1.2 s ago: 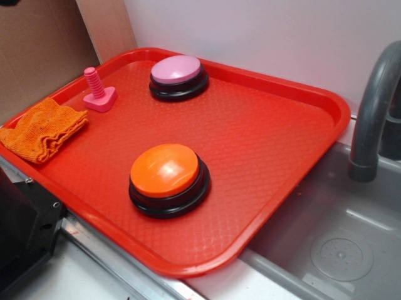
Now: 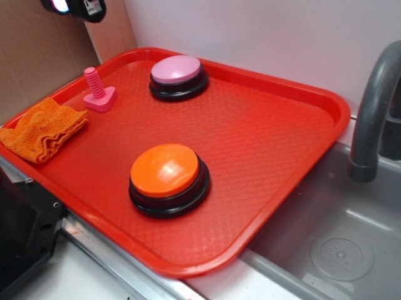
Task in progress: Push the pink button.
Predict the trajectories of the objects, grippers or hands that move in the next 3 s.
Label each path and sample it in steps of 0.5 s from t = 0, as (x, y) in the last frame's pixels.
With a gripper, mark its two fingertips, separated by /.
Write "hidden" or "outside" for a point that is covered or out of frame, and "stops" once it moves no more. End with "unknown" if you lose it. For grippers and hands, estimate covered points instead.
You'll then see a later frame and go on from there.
robot's right gripper: (79, 13)/(105, 20) (126, 26)/(151, 36) (155, 41)/(178, 53) (169, 58)/(191, 70) (171, 63)/(193, 76) (163, 58)/(186, 72) (160, 53)/(183, 66)

